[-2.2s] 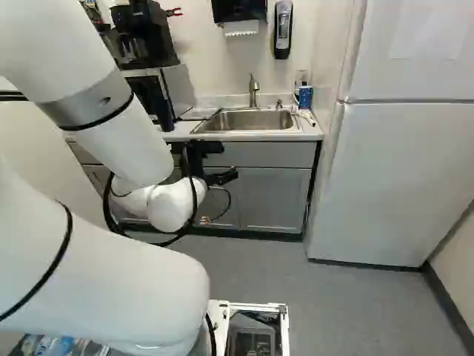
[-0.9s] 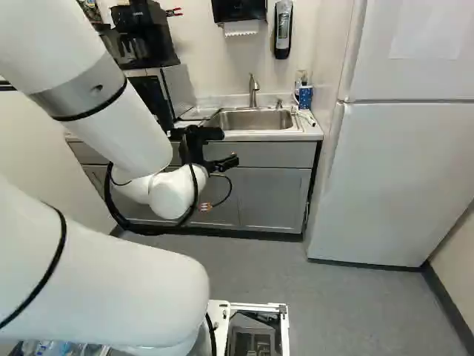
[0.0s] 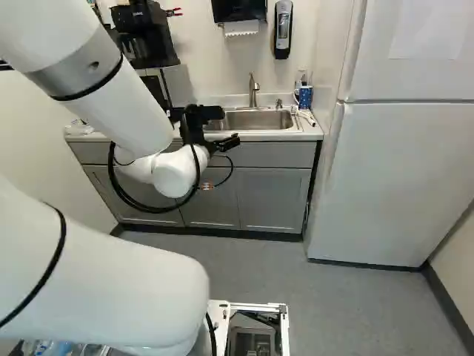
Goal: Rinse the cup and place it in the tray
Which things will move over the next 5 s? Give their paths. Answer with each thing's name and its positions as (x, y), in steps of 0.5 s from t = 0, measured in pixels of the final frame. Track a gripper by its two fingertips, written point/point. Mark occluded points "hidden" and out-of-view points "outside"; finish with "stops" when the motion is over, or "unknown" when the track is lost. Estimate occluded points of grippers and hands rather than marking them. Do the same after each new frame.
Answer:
black robot gripper: (184, 134)/(236, 135) (184, 123)/(236, 124) (184, 112)/(236, 113) (184, 102)/(236, 102) (184, 94)/(236, 95) (184, 88)/(236, 88) (184, 82)/(236, 83) (184, 78)/(236, 78) (183, 72)/(236, 73) (183, 66)/(235, 67) (182, 62)/(235, 63)

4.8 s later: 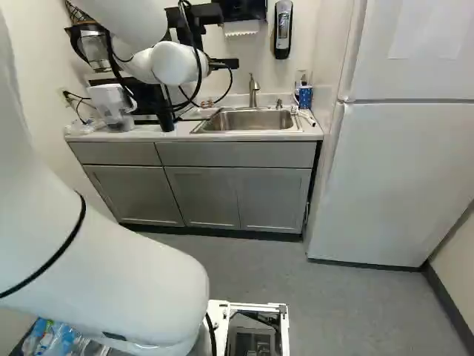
dark blue tumbler cup: (163, 113) (163, 113) (163, 113) (163, 113) (163, 113) (157, 115) (149, 117) (149, 118) (135, 121) (118, 127) (110, 130)
metal faucet lever: (252, 78) (252, 78) (252, 78) (252, 78) (252, 78) (248, 78) (245, 79) (249, 79) (243, 81) (236, 83) (233, 84)

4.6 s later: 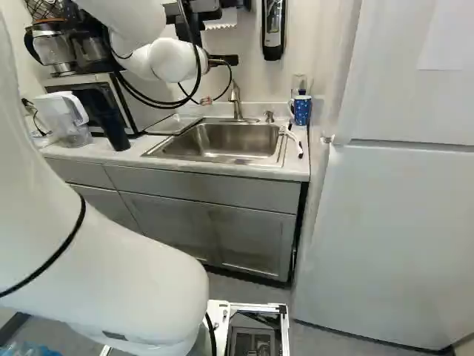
dark blue tumbler cup: (114, 128) (108, 131) (103, 134) (97, 136) (97, 136) (97, 136) (97, 136) (97, 136) hidden hidden hidden
black robot gripper: (181, 59)/(235, 60) (181, 59)/(235, 60) (181, 59)/(235, 60) (181, 59)/(235, 60) (183, 66)/(234, 66) (185, 72)/(233, 73) (187, 77)/(232, 78) (189, 81)/(231, 82) (190, 84)/(230, 85) (191, 83)/(229, 83) (192, 79)/(229, 80)

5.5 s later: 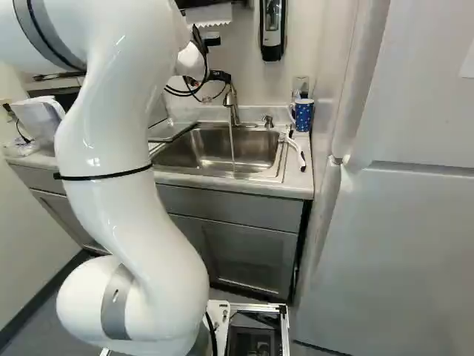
black robot gripper: (192, 79)/(229, 79) (190, 79)/(228, 79) (191, 81)/(232, 82) (196, 87)/(237, 86) (202, 98)/(241, 96) (201, 113)/(242, 112) (196, 127)/(240, 128) (190, 128)/(233, 128) (184, 128)/(226, 128) (172, 130)/(213, 128) (160, 131)/(201, 127)

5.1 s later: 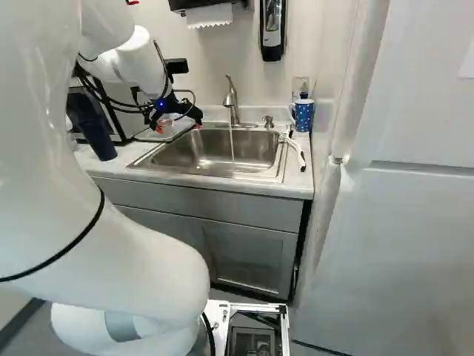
black robot gripper: (158, 131)/(199, 127) (145, 133)/(186, 127) (132, 134)/(174, 127) (120, 136)/(161, 129) (108, 139)/(148, 132) (95, 141)/(135, 134) (88, 143)/(128, 135) (84, 144)/(124, 136) (81, 144)/(121, 136) stops

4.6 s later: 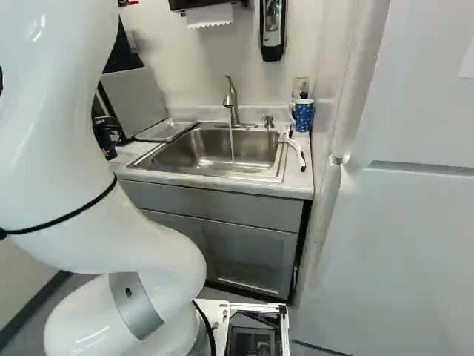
dark blue tumbler cup: (97, 136) (97, 136) (97, 136) (97, 136) (97, 136) (98, 136) (99, 135) (104, 132) (109, 128) (119, 122) (133, 116)
black robot gripper: (80, 145)/(119, 136) (79, 143)/(119, 135) (79, 139)/(119, 133) (77, 136)/(117, 130) (79, 135)/(114, 130) (82, 136)/(111, 132) (85, 136)/(109, 132) (91, 132)/(115, 129) (96, 128)/(121, 125) (106, 122)/(130, 119) (119, 115)/(143, 113)

